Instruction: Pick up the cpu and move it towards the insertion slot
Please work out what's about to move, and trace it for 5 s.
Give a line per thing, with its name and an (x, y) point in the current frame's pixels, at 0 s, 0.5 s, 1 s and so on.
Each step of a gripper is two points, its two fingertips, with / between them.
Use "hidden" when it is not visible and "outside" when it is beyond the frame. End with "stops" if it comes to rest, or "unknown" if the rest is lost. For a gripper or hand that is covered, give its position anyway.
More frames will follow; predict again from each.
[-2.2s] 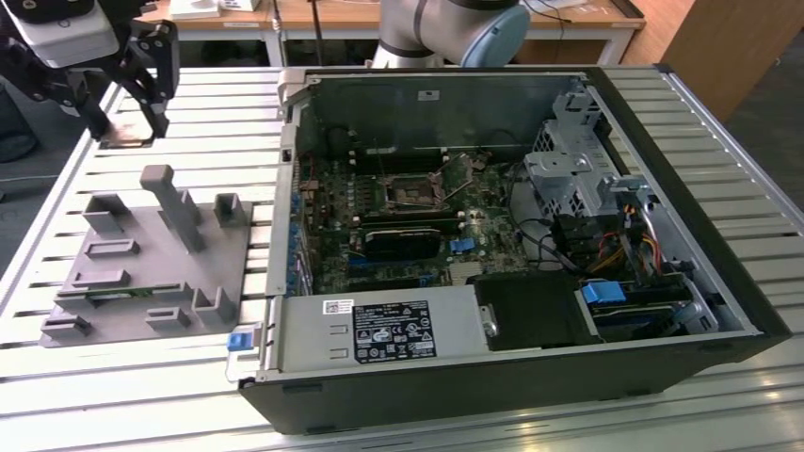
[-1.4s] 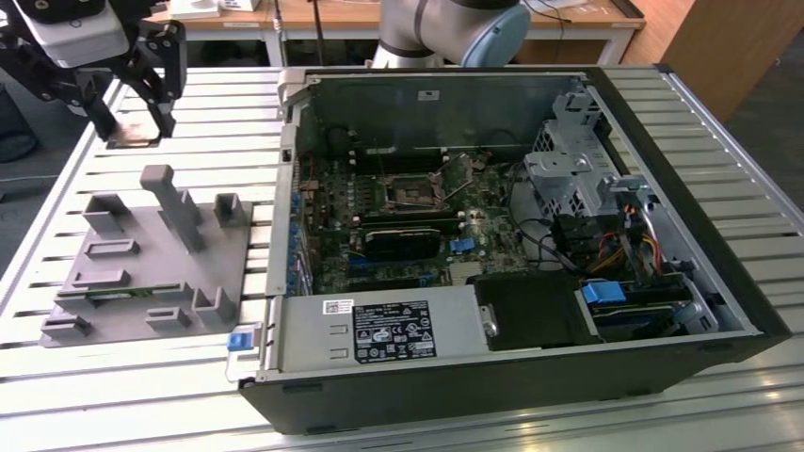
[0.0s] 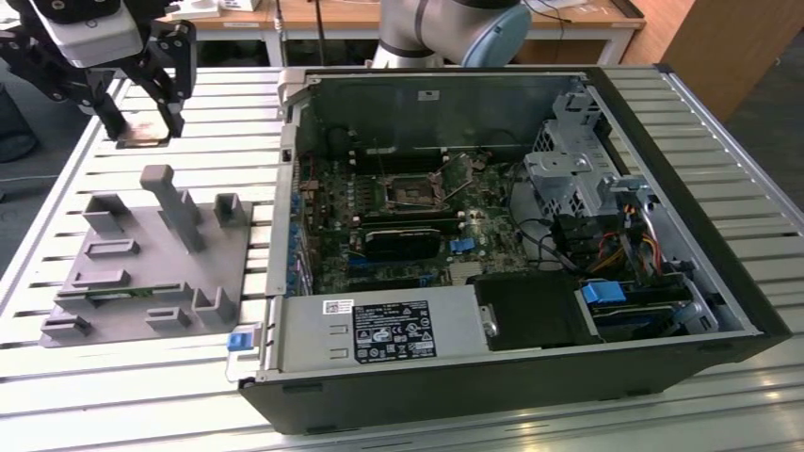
square CPU chip: (144, 134) (148, 134) (153, 134) (157, 133) (162, 133) (166, 133) (170, 133) (174, 133) (179, 132) (183, 132) (187, 131)
gripper: (173, 129)/(122, 130) (177, 129)/(127, 130) (182, 129)/(132, 130) (186, 128)/(136, 130) (191, 128)/(140, 129) (195, 128)/(144, 129) (198, 128)/(148, 129) (203, 128)/(153, 129) (207, 128)/(157, 129) (211, 128)/(161, 129) (216, 128)/(166, 129)

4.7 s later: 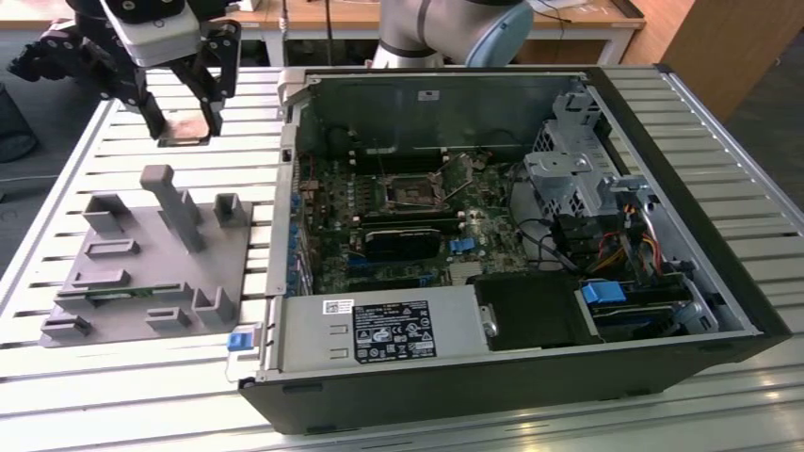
square CPU chip: (185, 132) (189, 131) (194, 131) (198, 130) (203, 130) (210, 129) (220, 128) (229, 127) (238, 126) (247, 125) (255, 124)
gripper: (213, 128)/(163, 129) (217, 128)/(168, 129) (221, 127)/(172, 129) (226, 127)/(176, 128) (231, 127)/(182, 128) (237, 127)/(188, 128) (246, 126)/(198, 127) (256, 125)/(208, 126) (263, 125)/(215, 126) (274, 124)/(226, 125) (282, 124)/(234, 125)

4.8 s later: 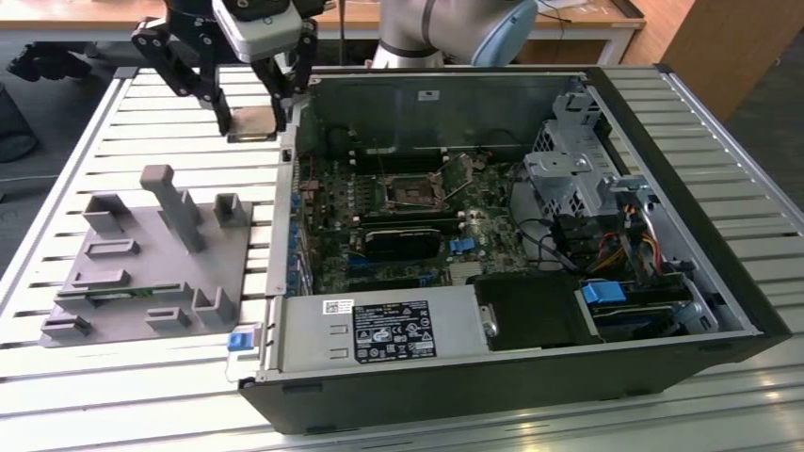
square CPU chip: (253, 124) (258, 123) (264, 123) (270, 122) (275, 121) (282, 120) (289, 118) (297, 116) (305, 114) (313, 113) (321, 111)
gripper: (279, 124)/(231, 125) (285, 123)/(238, 124) (290, 123)/(243, 124) (296, 122)/(249, 124) (301, 122)/(255, 123) (308, 121)/(261, 122) (315, 118)/(269, 119) (322, 116)/(276, 117) (329, 115)/(284, 115) (337, 113)/(292, 114) (345, 111)/(300, 112)

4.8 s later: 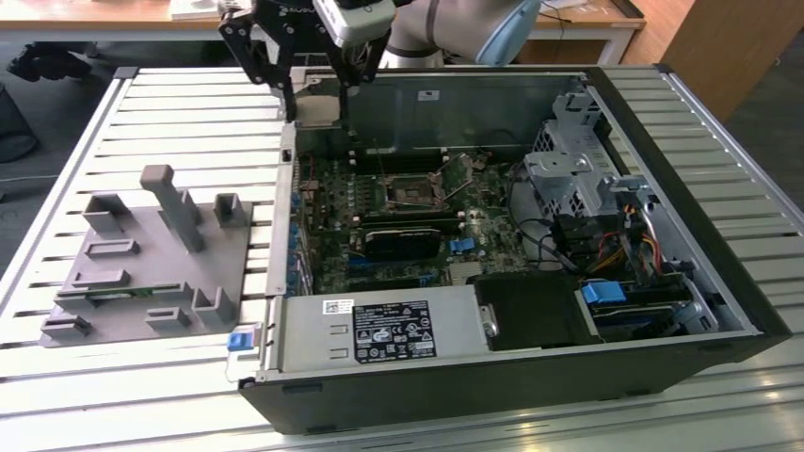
square CPU chip: (318, 112) (326, 110) (335, 108) (343, 107) (352, 105) (361, 103) (370, 101) (377, 100) (386, 99) (394, 97) (402, 94)
gripper: (341, 112)/(297, 113) (350, 110)/(306, 111) (359, 108)/(315, 109) (367, 107)/(323, 107) (375, 105)/(332, 105) (383, 103)/(340, 104) (390, 102)/(348, 103) (399, 101)/(357, 102) (408, 100)/(366, 101) (415, 99)/(374, 100) (421, 97)/(380, 98)

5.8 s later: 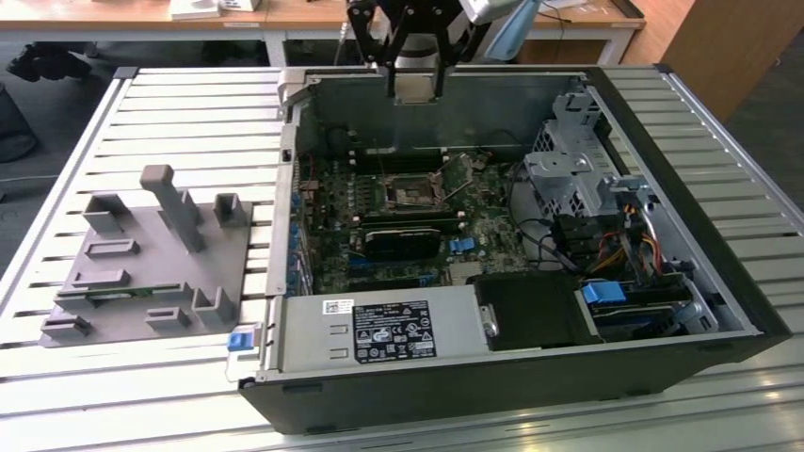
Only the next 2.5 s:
square CPU chip: (415, 89) (418, 86) (422, 83) (426, 80) stops
gripper: (432, 91)/(392, 92) (438, 88)/(399, 88) (440, 85)/(402, 85) (443, 81)/(405, 82) stops

